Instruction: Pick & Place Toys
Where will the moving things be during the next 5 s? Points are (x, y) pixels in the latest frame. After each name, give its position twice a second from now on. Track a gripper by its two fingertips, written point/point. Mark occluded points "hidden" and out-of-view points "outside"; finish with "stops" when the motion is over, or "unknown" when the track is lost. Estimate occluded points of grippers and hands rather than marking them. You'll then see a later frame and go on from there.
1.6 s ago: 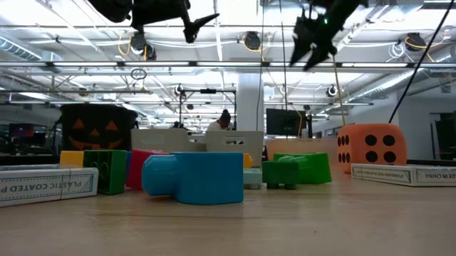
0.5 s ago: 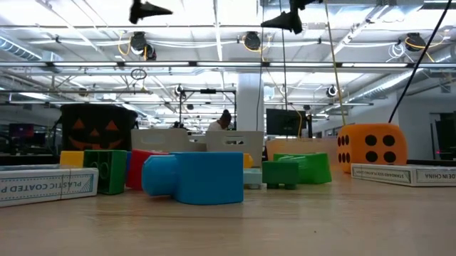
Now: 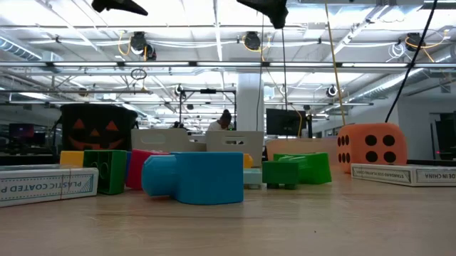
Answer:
robot's left gripper: (150, 14)/outside (154, 9)/outside (159, 7)/outside (121, 29)/outside (140, 23)/outside (149, 33)/outside (153, 40)/(159, 11) (155, 43)/(163, 17) (163, 36)/(171, 7) stops
robot's right gripper: outside outside outside/(267, 3) (267, 30)/(276, 50) (254, 44)/(261, 63) outside/(304, 30) outside/(411, 19) outside outside outside outside

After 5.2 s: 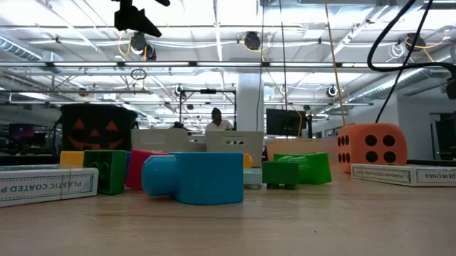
yellow toy block: hidden hidden hidden hidden hidden (388, 96) (299, 14) hidden hidden hidden hidden
robot's left gripper: (163, 36)/(170, 7) (163, 36)/(171, 6) (163, 36)/(171, 6) (163, 36)/(171, 6) (164, 35)/(172, 5) (166, 34)/(174, 2) (185, 13)/outside outside outside outside outside
robot's right gripper: outside outside outside outside outside (358, 88)/(371, 99) outside/(295, 12) outside outside outside outside

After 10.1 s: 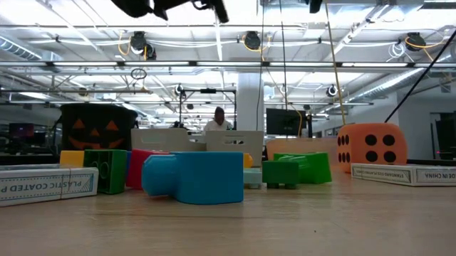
yellow toy block: hidden hidden (226, 21) (199, 46) (185, 76) (170, 107) (169, 117) (168, 126) hidden hidden hidden
robot's left gripper: outside outside (233, 33)/(235, 25) (190, 42)/(195, 37) (183, 81)/(188, 78) (169, 110)/(174, 108) (168, 117)/(172, 116) (167, 127)/(171, 126) (170, 137)/(174, 137) (173, 143)/(178, 142) (172, 143)/(178, 143)
robot's right gripper: outside outside/(272, 4) outside/(276, 21) (277, 4)/(278, 27) (281, 23)/(284, 43) (280, 36)/(284, 54) (280, 51)/(285, 69) stops

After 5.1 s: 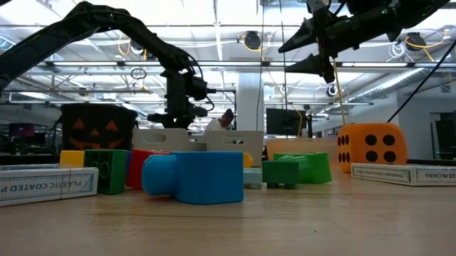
robot's left gripper: (174, 143)/(180, 143) (173, 143)/(179, 143) (173, 144)/(179, 144) (170, 151)/(178, 150) (174, 150)/(182, 149) (180, 148)/(188, 146) (186, 147)/(197, 143) (183, 138)/(197, 133) (197, 97)/(208, 87) (198, 28)/(204, 12) (225, 0)/outside
robot's right gripper: (279, 53)/(286, 70) (279, 52)/(286, 70) (279, 52)/(286, 70) (279, 53)/(286, 71) (280, 55)/(287, 72) (280, 55)/(287, 72) (280, 55)/(287, 72) (280, 55)/(287, 73) (280, 55)/(287, 72) (279, 52)/(286, 70) (278, 43)/(283, 63)

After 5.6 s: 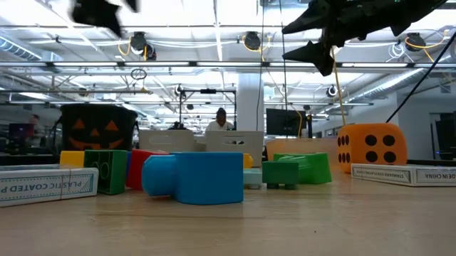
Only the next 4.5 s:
robot's left gripper: (121, 37)/(135, 12) outside outside outside outside outside outside outside outside outside
robot's right gripper: (281, 33)/(283, 56) (282, 34)/(283, 56) (281, 36)/(283, 57) (279, 39)/(284, 61) (279, 39)/(284, 61) (279, 40)/(284, 62) (285, 57)/(291, 79) (283, 50)/(287, 73) stops

